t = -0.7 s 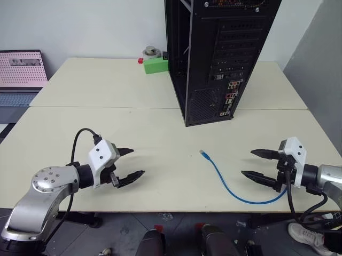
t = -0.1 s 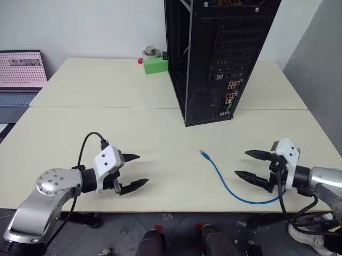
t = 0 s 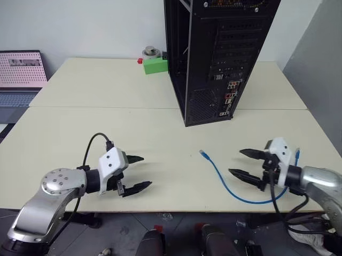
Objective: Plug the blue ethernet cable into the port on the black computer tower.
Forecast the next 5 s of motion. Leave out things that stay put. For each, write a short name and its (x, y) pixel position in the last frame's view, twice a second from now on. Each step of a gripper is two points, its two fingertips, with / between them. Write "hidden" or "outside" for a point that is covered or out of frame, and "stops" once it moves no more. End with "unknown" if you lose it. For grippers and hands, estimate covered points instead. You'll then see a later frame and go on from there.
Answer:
blue ethernet cable: (253, 182) (253, 180) (253, 177) (251, 174) (249, 174) (247, 174) (246, 172) (246, 167) (244, 166) stops
left gripper: (144, 159)/(152, 182) (154, 156)/(161, 179) (164, 152)/(169, 176) (175, 151)/(178, 175) (179, 158)/(180, 172) (183, 163)/(182, 169) (184, 158)/(183, 163) (185, 146)/(183, 153) (185, 144)/(182, 151) (184, 142)/(181, 149) (184, 141)/(182, 150)
right gripper: (239, 151)/(228, 170) (226, 154)/(218, 167) (212, 158)/(209, 165) (198, 162)/(198, 164) (195, 164)/(194, 167) (192, 165)/(191, 169) (195, 158)/(193, 167) (198, 145)/(192, 158) (188, 145)/(184, 153) (181, 145)/(179, 149) (182, 145)/(181, 149)

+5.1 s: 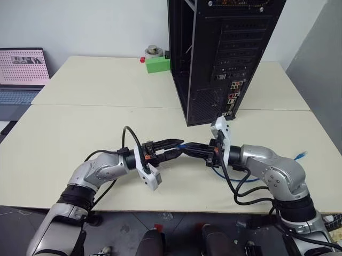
blue ethernet cable: (242, 165) (244, 166) (252, 161) (263, 153) (265, 152) (267, 151) (266, 151) (265, 151) (265, 150) (262, 148) (260, 147)
left gripper: (184, 141)/(183, 151) (168, 130)/(175, 151) (173, 125)/(183, 144) (186, 117)/(198, 135) (192, 113)/(206, 131) (197, 110)/(212, 127) stops
right gripper: (182, 145)/(181, 149) (188, 145)/(186, 148) (209, 125)/(207, 127) (233, 103)/(230, 105) (233, 101)/(230, 102) (234, 99)/(230, 101) (233, 99)/(229, 100) (232, 98)/(229, 100) (231, 97)/(228, 99) (228, 95)/(225, 97) (226, 94)/(223, 96)

